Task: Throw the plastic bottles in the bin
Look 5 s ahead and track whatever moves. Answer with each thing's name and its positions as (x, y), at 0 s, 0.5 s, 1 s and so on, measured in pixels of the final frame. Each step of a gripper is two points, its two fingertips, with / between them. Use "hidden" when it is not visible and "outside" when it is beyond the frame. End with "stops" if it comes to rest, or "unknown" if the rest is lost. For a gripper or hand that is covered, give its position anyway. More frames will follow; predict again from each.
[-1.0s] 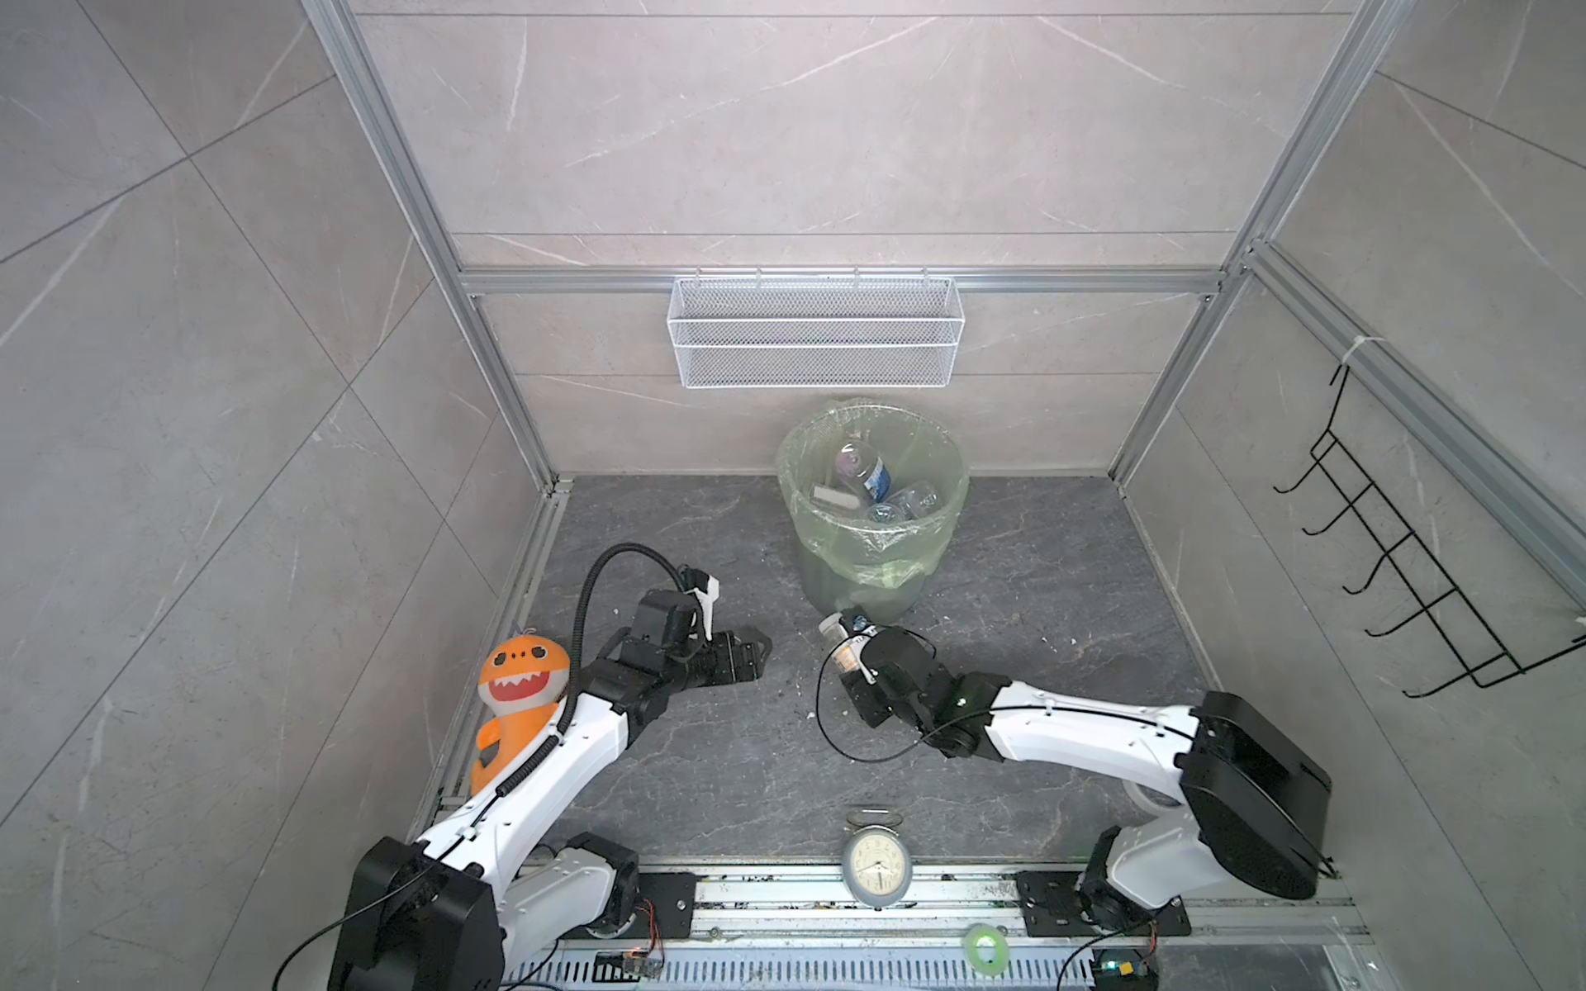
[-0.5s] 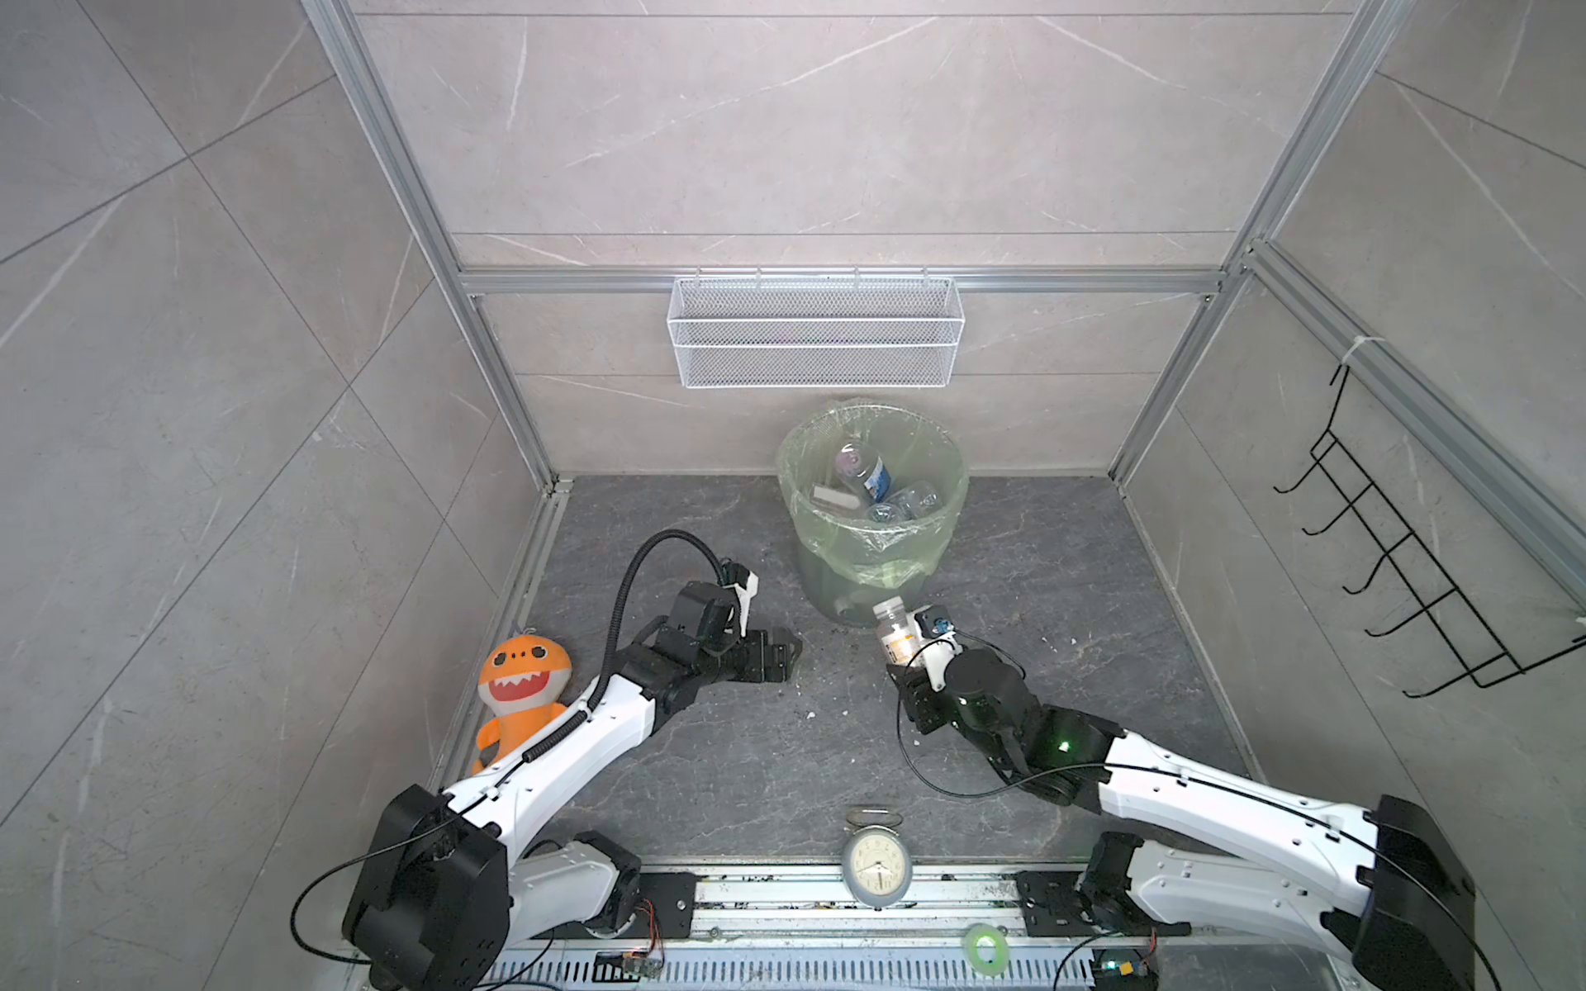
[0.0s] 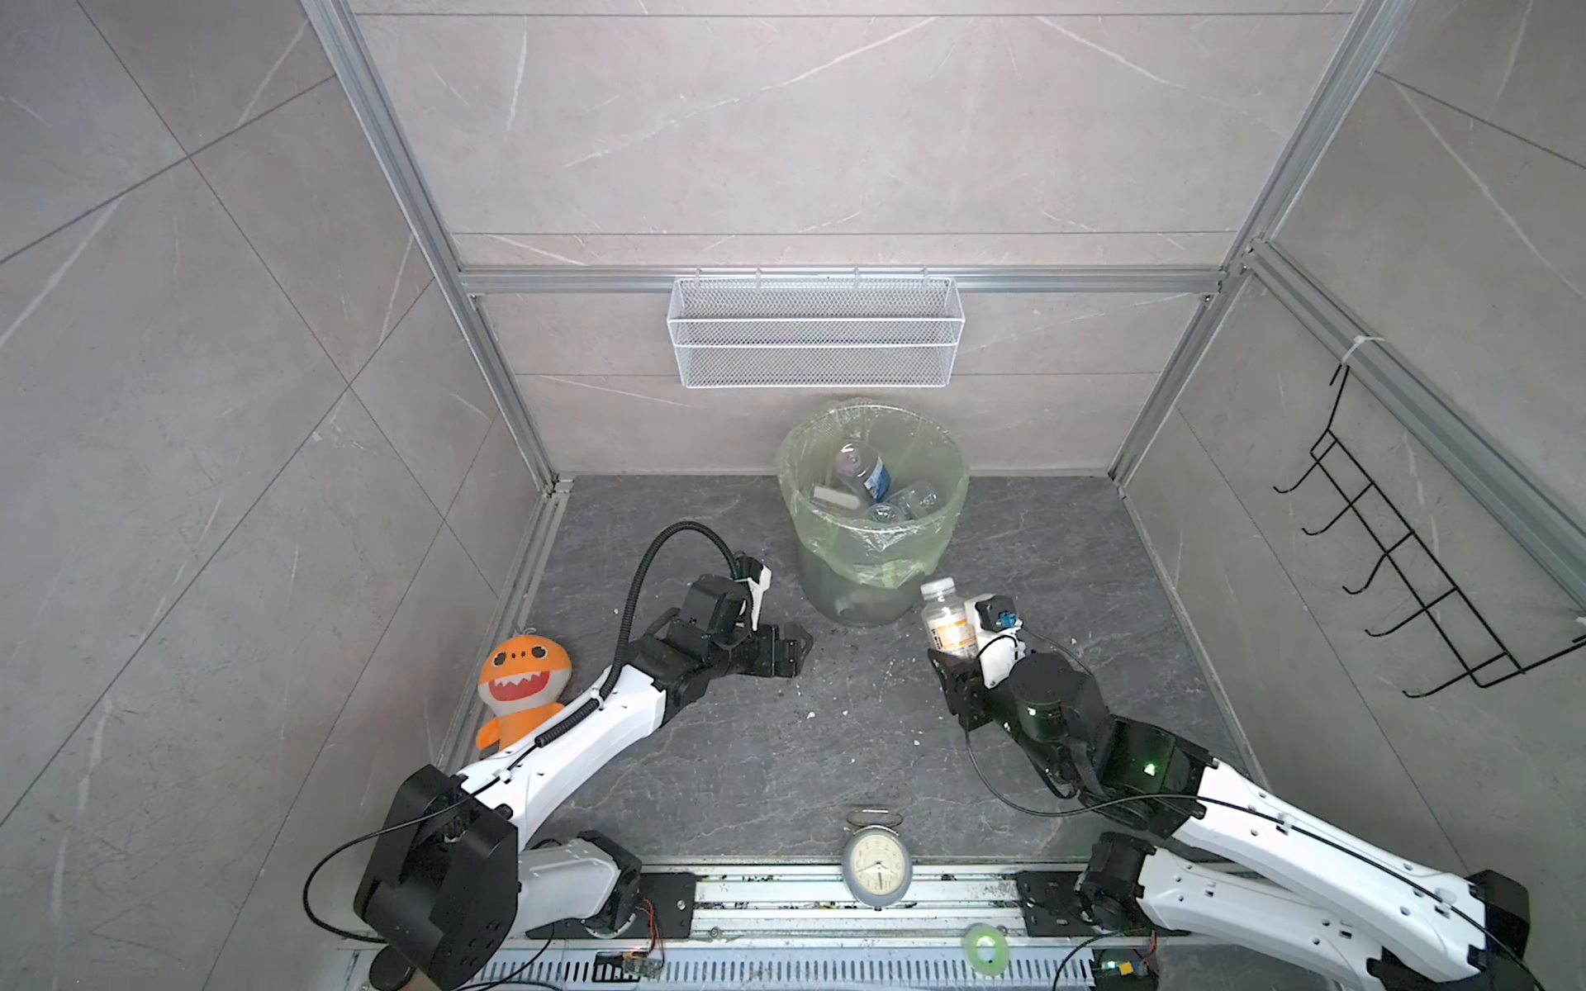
plastic bottle with orange label: (949, 622) (914, 431) (887, 451) stops
left gripper: (810, 639)/(800, 669) (810, 639)/(800, 669) (808, 644)/(796, 679) (810, 627)/(800, 661) (763, 592)/(756, 622) (731, 567)/(736, 592) (706, 538)/(716, 565) (690, 577)/(699, 606) (681, 618)/(687, 649) (669, 630)/(674, 662) (655, 631)/(662, 663)
right gripper: (934, 649)/(969, 632) (895, 463)/(937, 453) (882, 451)/(885, 414) (927, 483)/(929, 443) (986, 508)/(991, 468) (1014, 540)/(1021, 503) (1019, 543)/(1031, 508) (1007, 550)/(1016, 517) (990, 607)/(995, 575) (979, 633)/(981, 600) (979, 635)/(981, 603)

